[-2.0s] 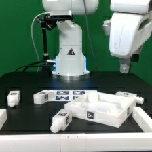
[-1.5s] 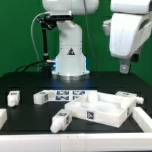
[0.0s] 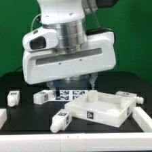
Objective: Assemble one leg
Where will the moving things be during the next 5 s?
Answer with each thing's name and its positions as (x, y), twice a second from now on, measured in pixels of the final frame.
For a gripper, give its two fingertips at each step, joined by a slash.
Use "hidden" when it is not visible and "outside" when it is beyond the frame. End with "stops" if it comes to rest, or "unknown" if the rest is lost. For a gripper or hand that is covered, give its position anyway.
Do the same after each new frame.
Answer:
white table leg: (62, 120) (62, 120) (62, 120) (61, 120) (49, 118) (29, 117) (24, 120) stops
gripper: (59, 96)/(86, 90) (56, 99)/(83, 99) (51, 110)/(76, 111) (48, 119)/(70, 121) (53, 120)/(64, 120) (17, 116)/(28, 116) (16, 120)/(27, 120) (24, 104)/(49, 104) (52, 91)/(75, 92) (67, 93)/(87, 96) (73, 96)/(91, 100)

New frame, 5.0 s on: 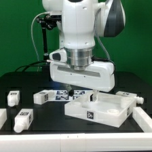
white square tabletop: (100, 109) (100, 109) (95, 109) (93, 113) (95, 114) (107, 120) (109, 120) (111, 122) stops
gripper: (73, 96)/(91, 100) (73, 101)/(88, 104) (76, 102)/(78, 103) (65, 109)/(67, 109) (65, 109)/(67, 109) (75, 120)/(77, 120) (74, 120)/(77, 120) (77, 126)/(79, 126) (72, 127)/(83, 127) (58, 106)/(83, 106) (50, 105)/(75, 105)

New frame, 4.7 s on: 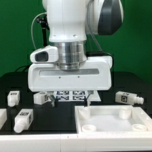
white table leg: (43, 97) (43, 97) (43, 97) (43, 97) (43, 97) (43, 97) (43, 97) (44, 97) (51, 91) (59, 85) (72, 80)
gripper: (58, 107)/(83, 106) (42, 96)/(65, 96) (39, 93)/(61, 94) (29, 84)/(49, 86) (31, 88)/(49, 90) (27, 93)/(45, 96) (29, 95)/(46, 98) (34, 96)/(45, 98) (39, 94)/(47, 96) (56, 79)/(66, 79) (71, 71)/(82, 70)

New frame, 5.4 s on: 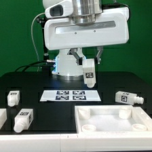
white table leg: (89, 73) (105, 78) (121, 83) (132, 87) (136, 95) (138, 105) (140, 106) (142, 108) (140, 109) (139, 111) (138, 112)
gripper: (83, 65)/(94, 64) (106, 61)/(119, 60) (113, 62)/(126, 61) (127, 74)/(140, 74) (129, 79)/(142, 79) (132, 91)/(144, 91) (133, 92)/(145, 92) (135, 94)/(147, 93) (135, 97)/(147, 96) (134, 98)/(147, 98) (125, 98)/(151, 97)

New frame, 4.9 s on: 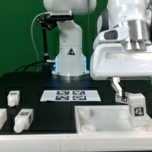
white table leg: (138, 112) (138, 112) (138, 112) (138, 112) (138, 112) (138, 112) (139, 113) (138, 112) (138, 112) (141, 113) (140, 113)
gripper: (126, 98)/(151, 97) (130, 93)/outside (118, 98)/(148, 97) (125, 108)/(150, 107) (131, 107)/(144, 108) (134, 106)/(145, 110) (140, 107)/(147, 111) (127, 104)/outside (125, 107)/outside (135, 108)/(150, 108) (133, 107)/(146, 110)

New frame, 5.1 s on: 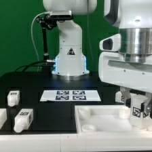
gripper: (133, 107)/(145, 110) (134, 106)/(139, 110) (134, 105)/(141, 112) (128, 106)/outside (126, 108)/outside (135, 108)/(148, 109) (136, 107)/(144, 110) (142, 107)/(145, 111) (130, 107)/outside (128, 108)/outside (136, 109)/(149, 111)

